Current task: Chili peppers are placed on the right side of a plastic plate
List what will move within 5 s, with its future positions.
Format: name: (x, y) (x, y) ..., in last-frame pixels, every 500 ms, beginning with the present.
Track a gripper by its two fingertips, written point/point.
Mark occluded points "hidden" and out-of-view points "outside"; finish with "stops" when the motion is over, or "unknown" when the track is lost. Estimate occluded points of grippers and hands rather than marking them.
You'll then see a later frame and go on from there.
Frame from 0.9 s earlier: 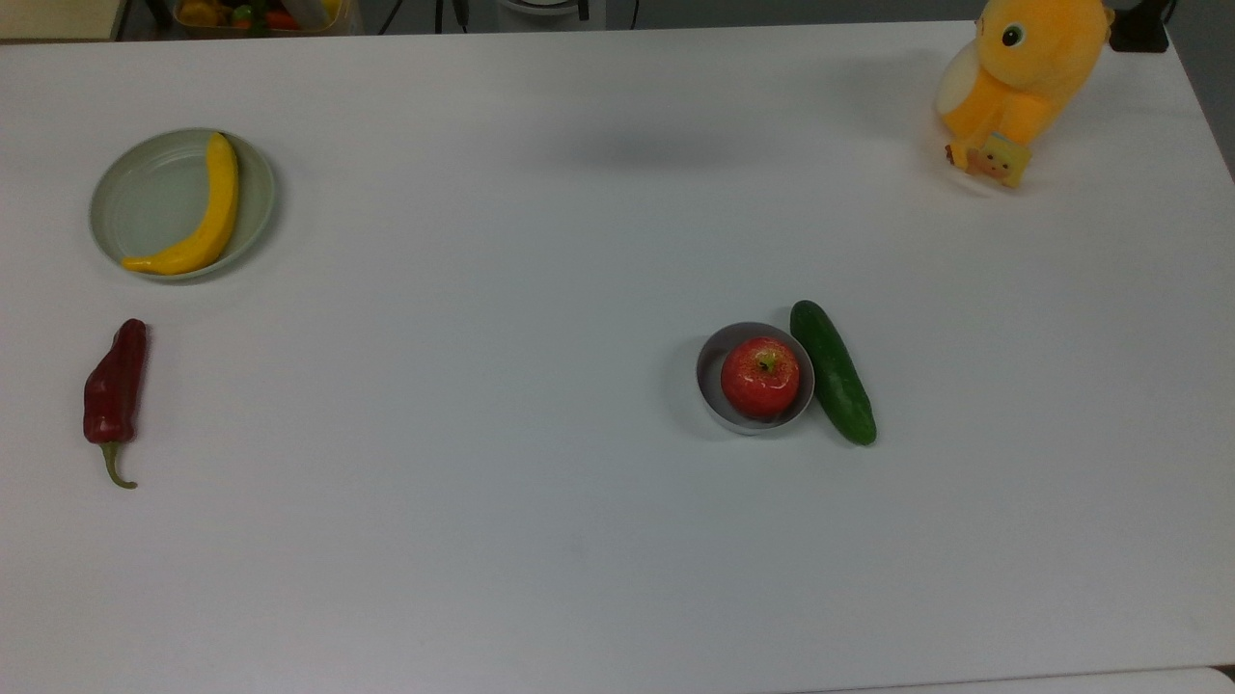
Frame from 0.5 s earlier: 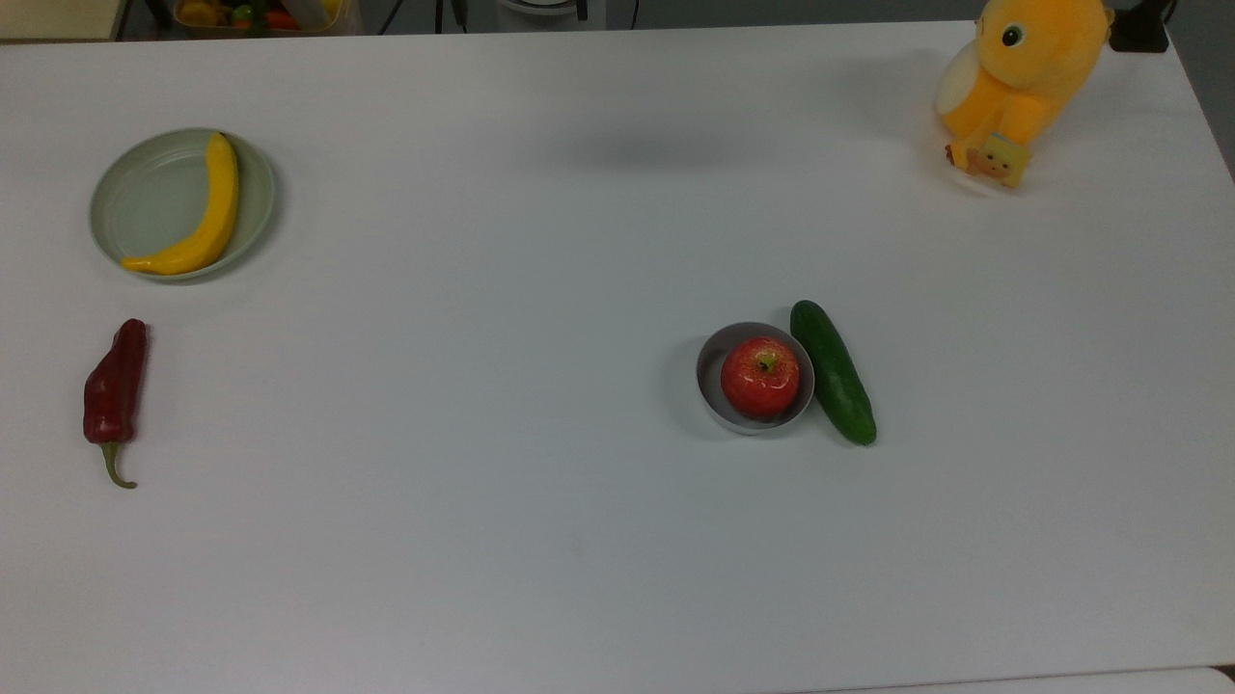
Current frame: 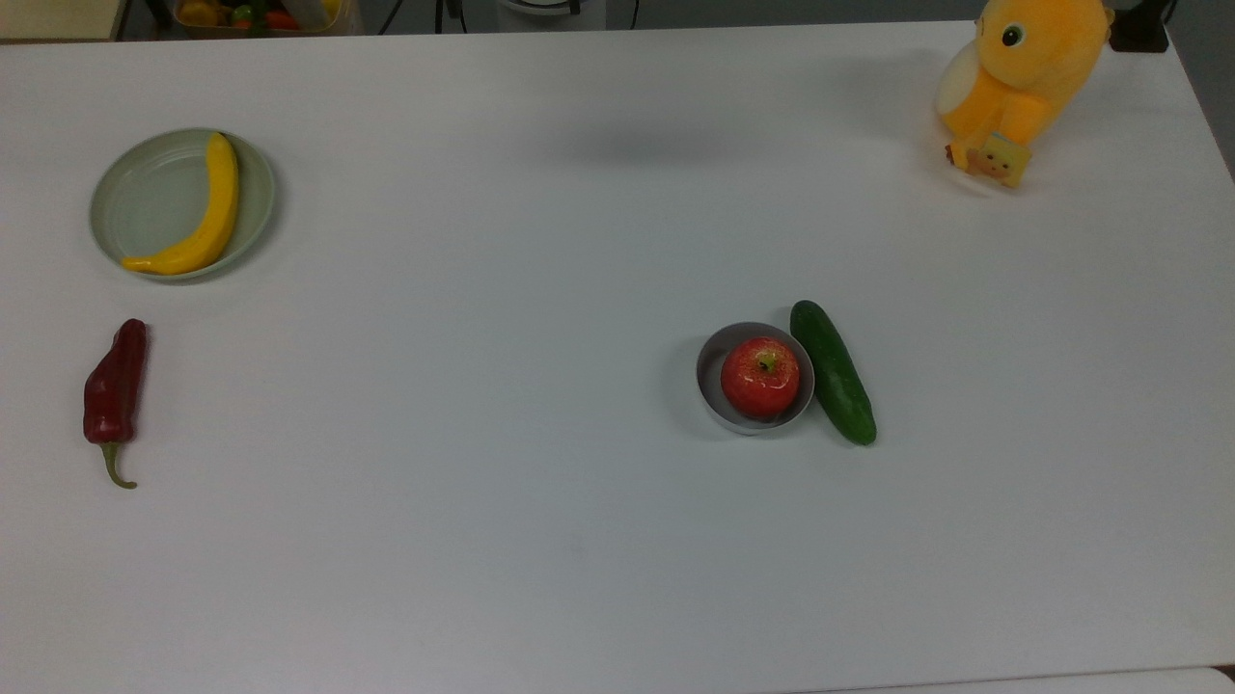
red chili pepper: (114, 393) (114, 393) (114, 393) (114, 393) (114, 393) (114, 393) (114, 393) (113, 396) (107, 392) (83, 346) (50, 273)
gripper: (459, 10)/(568, 7) outside (284, 54)/(392, 48) (114, 173)/(227, 179) (75, 294)/(180, 306) (86, 357)/(182, 371) (81, 371)/(174, 386) (84, 374)/(155, 387) (91, 379)/(125, 386) (57, 352)/(94, 360) (31, 244)/(70, 250)

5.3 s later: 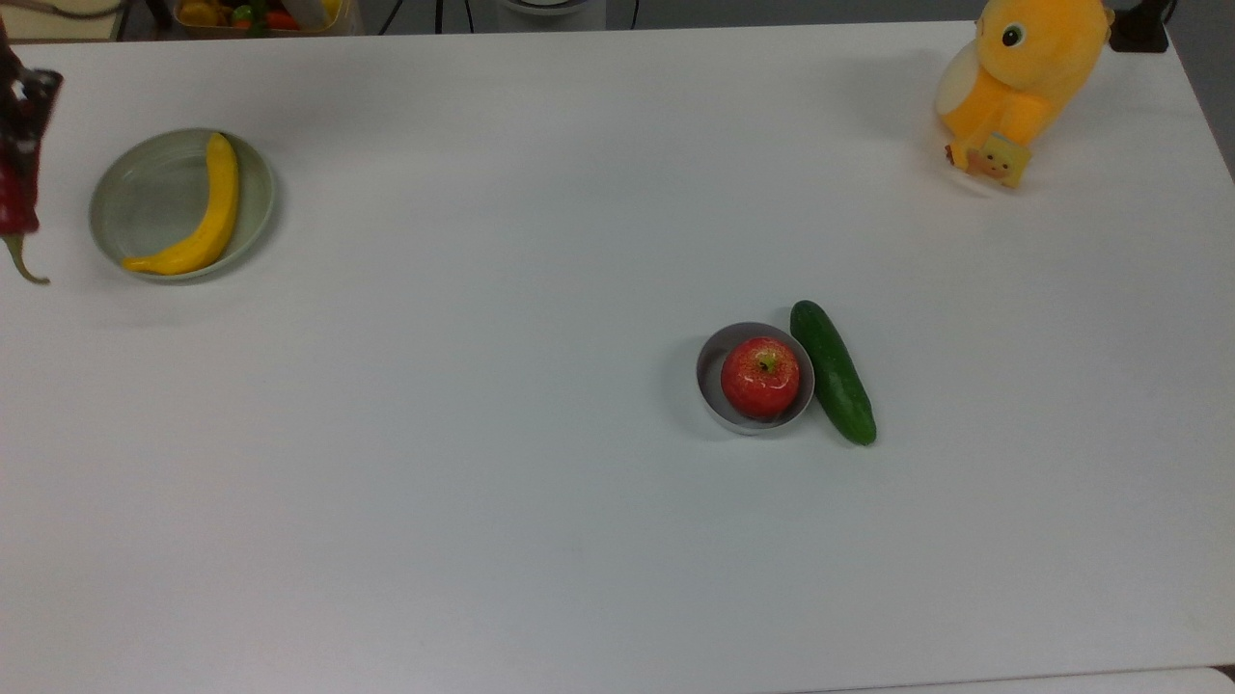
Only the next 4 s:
red chili pepper: (13, 183) (4, 140) (14, 149) (50, 173) (61, 183) stops
gripper: outside/(19, 161) outside/(7, 114) outside/(23, 127) (25, 156)/(57, 157) outside/(84, 158) outside/(92, 136) outside/(238, 7) outside outside

